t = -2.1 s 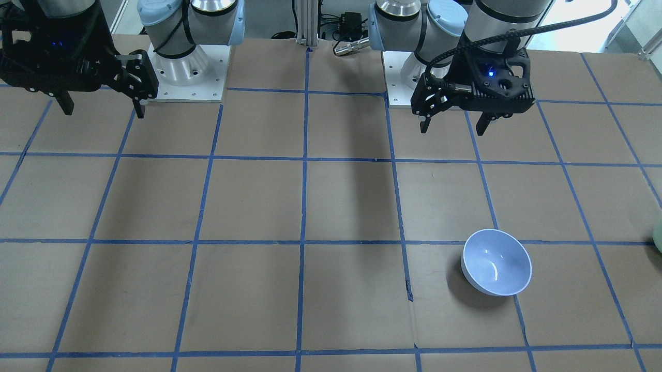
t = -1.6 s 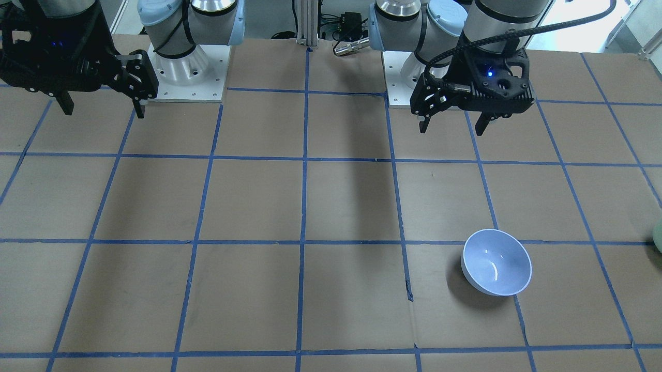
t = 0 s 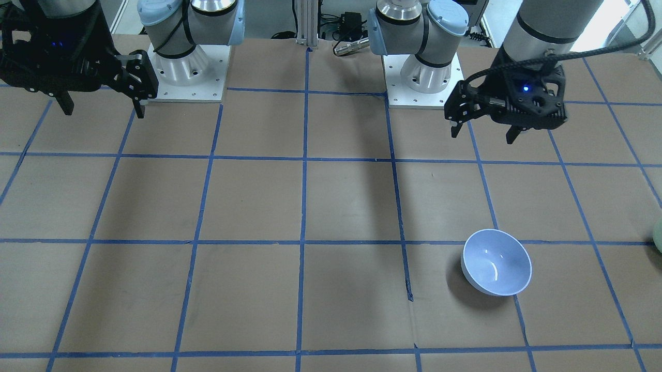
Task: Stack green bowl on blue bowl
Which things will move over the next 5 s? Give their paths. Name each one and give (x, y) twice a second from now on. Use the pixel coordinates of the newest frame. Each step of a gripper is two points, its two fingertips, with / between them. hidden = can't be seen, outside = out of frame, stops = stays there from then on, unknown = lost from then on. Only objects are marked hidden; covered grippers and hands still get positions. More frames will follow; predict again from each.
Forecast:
robot's left gripper: (522, 144)/(472, 137) (585, 152)/(537, 138) (636, 155)/(593, 134) outside/(637, 147) outside/(650, 159) outside outside/(659, 195) outside/(652, 198) outside/(651, 197) outside/(653, 200) outside/(653, 204)

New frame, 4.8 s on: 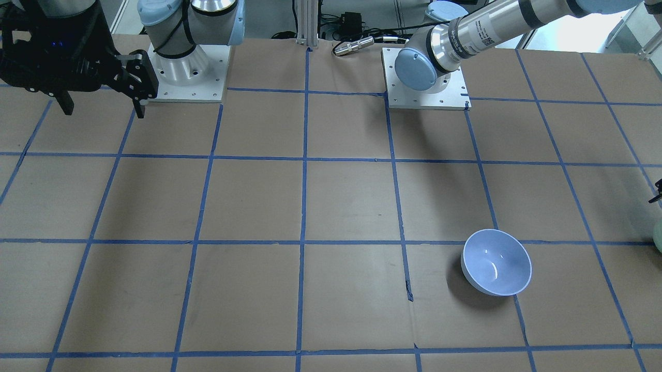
green bowl: (661, 238) (661, 238) (661, 238) (661, 238) (661, 238) hidden hidden hidden hidden (523, 255) (515, 257)
robot's left gripper: outside/(653, 202) outside/(656, 212) outside/(661, 218) outside/(661, 218) outside/(661, 218) outside outside (624, 239)/(623, 236) (535, 227)/(535, 224) (510, 224)/(509, 222) (507, 230)/(507, 227)

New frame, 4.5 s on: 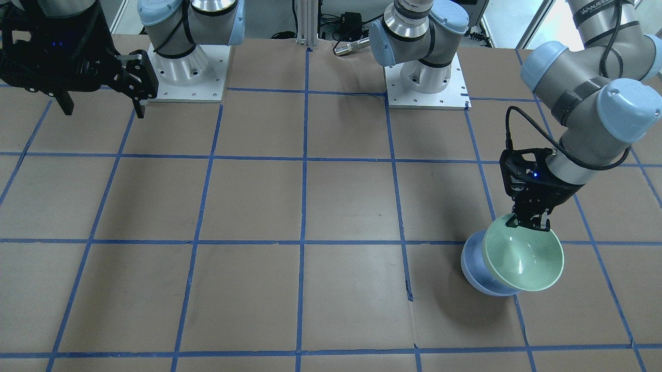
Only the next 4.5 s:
green bowl: (523, 255) (514, 257) (505, 259) stops
robot's left gripper: (510, 224)/(509, 222) (507, 230)/(507, 227) (507, 238)/(501, 211) (520, 233)/(502, 197) (498, 199)/(467, 162) (481, 173)/(439, 144) (474, 152)/(424, 136) (472, 138)/(422, 133) (472, 129)/(423, 128) (472, 128)/(423, 127)

